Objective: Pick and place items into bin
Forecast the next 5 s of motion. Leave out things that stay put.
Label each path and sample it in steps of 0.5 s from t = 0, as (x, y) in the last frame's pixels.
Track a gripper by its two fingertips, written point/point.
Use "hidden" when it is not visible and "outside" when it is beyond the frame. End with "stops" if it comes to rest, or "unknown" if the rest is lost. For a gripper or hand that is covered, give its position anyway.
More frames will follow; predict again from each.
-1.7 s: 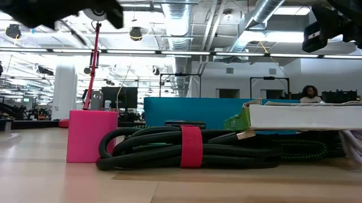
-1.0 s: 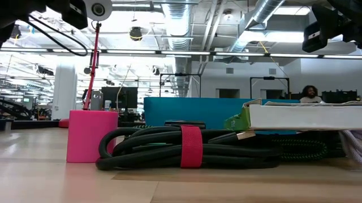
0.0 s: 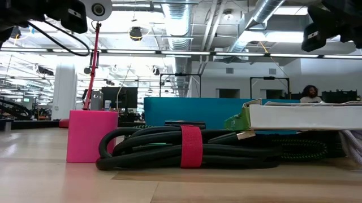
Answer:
robot's left gripper: outside (109, 14)/(106, 9) stops
robot's right gripper: (321, 2)/(310, 8) outside outside outside outside (348, 6)/(333, 13) outside outside outside outside (348, 92)/outside

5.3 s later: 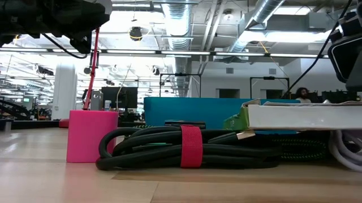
flat white and green box: (304, 116) (302, 116) (301, 116) (300, 116) (300, 114) (298, 99) (282, 73) (245, 38) (216, 34) (198, 68) (188, 88)
robot's left gripper: (110, 16)/(106, 10) (110, 16)/(106, 10) (110, 16)/(106, 11) (110, 18)/(106, 12) (110, 20)/(106, 14) (110, 20)/(106, 14) (110, 20)/(106, 14) (110, 20)/(106, 14) (110, 20)/(106, 14) (110, 20)/(106, 14) (109, 23)/(106, 18)
robot's right gripper: (342, 93)/outside (332, 92)/(355, 143) (330, 100)/(348, 138) (336, 114)/(343, 127) (338, 116)/(343, 128) (336, 105)/(340, 118) (327, 68)/(330, 82) outside/(262, 1) (231, 33)/(232, 38) (213, 75)/(214, 78) (196, 89)/(198, 92)

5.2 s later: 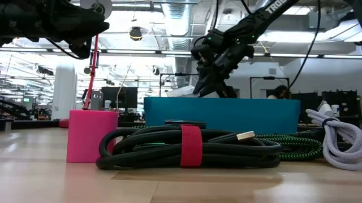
flat white and green box: (186, 95) (192, 101) hidden hidden hidden hidden hidden hidden hidden hidden hidden
lavender coiled cable: (342, 138) (342, 138) (342, 138) (342, 138) (342, 138) (342, 138) (342, 138) (342, 138) (342, 138) (345, 139) (333, 130)
thin black cable bundle: (293, 142) (293, 142) (293, 142) (293, 142) (293, 142) (293, 142) (293, 142) (293, 142) (293, 142) (292, 142) (285, 142)
robot's left gripper: (109, 24)/(106, 19) (109, 24)/(106, 19) (109, 24)/(106, 19) (109, 31)/(105, 25) (107, 41)/(104, 37) (109, 26)/(106, 20) stops
robot's right gripper: (195, 92)/(197, 95) (202, 99)/(205, 102) (200, 96)/(206, 102) (209, 36)/(209, 46) outside (279, 75)/(271, 77) (332, 93)/(318, 96) (341, 88)/(323, 92) (332, 91)/(309, 93) (349, 135)/(310, 129) (350, 130)/(344, 130)

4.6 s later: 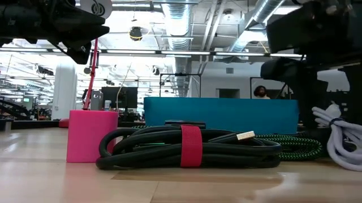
lavender coiled cable: (345, 139) (331, 128) (289, 110) (245, 91) hidden hidden hidden hidden hidden hidden hidden
thin black cable bundle: (292, 142) (284, 142) (283, 142) (282, 142) (282, 142) (282, 142) (282, 142) (282, 142) (282, 141) (282, 139) (279, 129)
robot's right gripper: (350, 138)/(313, 132) (351, 128)/(348, 128) (331, 78)/(331, 78) (239, 63)/(238, 63) (236, 74)/(233, 72) (284, 68)/(272, 71) (299, 85)/(283, 88) (309, 116)/(289, 116) (316, 138)/(296, 136) (310, 141)/(305, 140) (317, 141)/(315, 141)

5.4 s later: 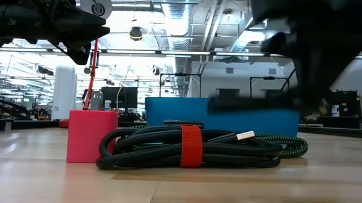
thin black cable bundle: (270, 103) (239, 61) (230, 81) hidden hidden hidden hidden hidden hidden hidden hidden
robot's left gripper: (110, 29)/(107, 23) (110, 29)/(107, 23) (110, 29)/(107, 23) (110, 29)/(107, 23) (110, 31)/(107, 26) (110, 25)/(107, 19) (113, 19)/(111, 13) (141, 21)/(138, 15) (161, 62)/(156, 55) (189, 54)/(185, 38) (201, 105)/(201, 88)
robot's right gripper: (310, 101)/(309, 101) (265, 61)/(263, 60) (248, 74)/(245, 73) (247, 75)/(243, 74) (261, 75)/(255, 72) (274, 61)/(268, 58) (294, 55)/(292, 52) (314, 81)/(312, 80) (310, 78)/(309, 77) (324, 76)/(319, 76) (342, 72)/(333, 73)

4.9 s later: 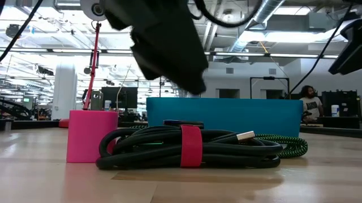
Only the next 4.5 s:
black cable with red strap: (188, 148) (187, 147) (194, 149) (206, 152) (225, 157) (252, 163) (251, 32) (230, 65) hidden hidden
robot's left gripper: (202, 91)/(202, 72) (186, 125)/(187, 119) (185, 155)/(185, 152) (172, 177)/(171, 179) (173, 191)/(171, 192) (235, 157)/(235, 157) (238, 27)/(238, 27) (228, 61)/(228, 61) (214, 70)/(218, 72) (219, 85)/(227, 83)
robot's right gripper: (339, 73)/(330, 73) (345, 73)/(335, 72) (347, 74)/(336, 73) (347, 74)/(336, 73) (347, 73)/(336, 73) (347, 73)/(336, 73) (348, 73)/(337, 73) (349, 73)/(338, 73) (350, 74)/(339, 74) (360, 73)/(346, 74)

